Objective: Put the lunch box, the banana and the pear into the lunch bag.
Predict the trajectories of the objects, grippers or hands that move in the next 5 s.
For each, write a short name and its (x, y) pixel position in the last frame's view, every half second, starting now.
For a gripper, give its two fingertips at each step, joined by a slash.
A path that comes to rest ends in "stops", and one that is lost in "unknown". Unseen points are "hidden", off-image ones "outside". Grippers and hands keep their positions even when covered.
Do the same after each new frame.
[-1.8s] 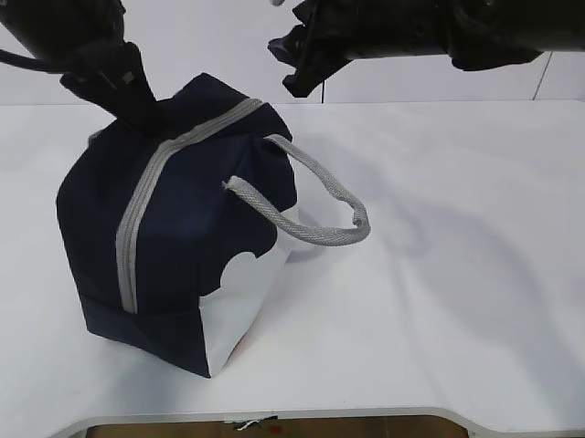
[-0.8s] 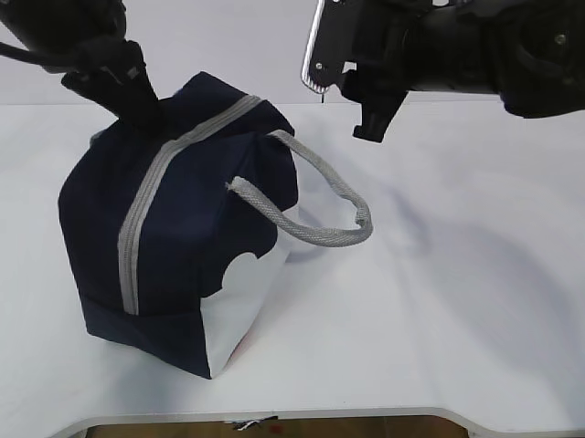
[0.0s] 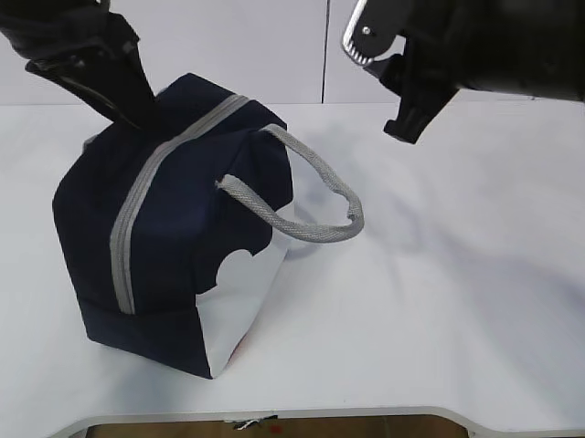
robot's left gripper: (129, 116)/(154, 123) (106, 97)/(141, 105) outside outside outside stops
robot's right gripper: (372, 69)/(391, 27) (388, 68)/(411, 26) (393, 59)/(420, 18) (381, 65)/(409, 24) (327, 82)/(357, 43) (346, 39)/(385, 3) (302, 99)/(341, 61) (335, 78)/(381, 43) (376, 125)/(419, 86) (426, 195)/(458, 148) (490, 205)/(518, 153)

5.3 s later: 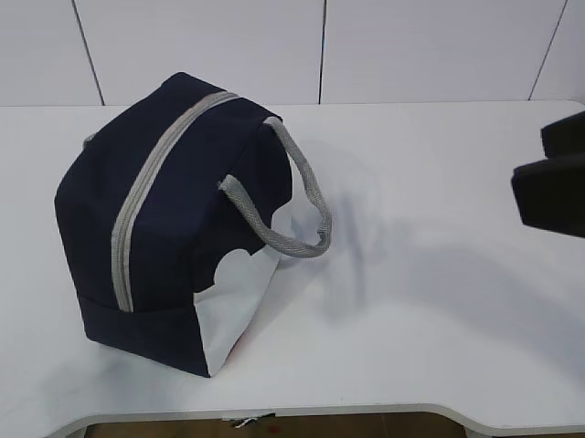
robot's right gripper: (519, 205)/(545, 157) outside outside outside outside stops

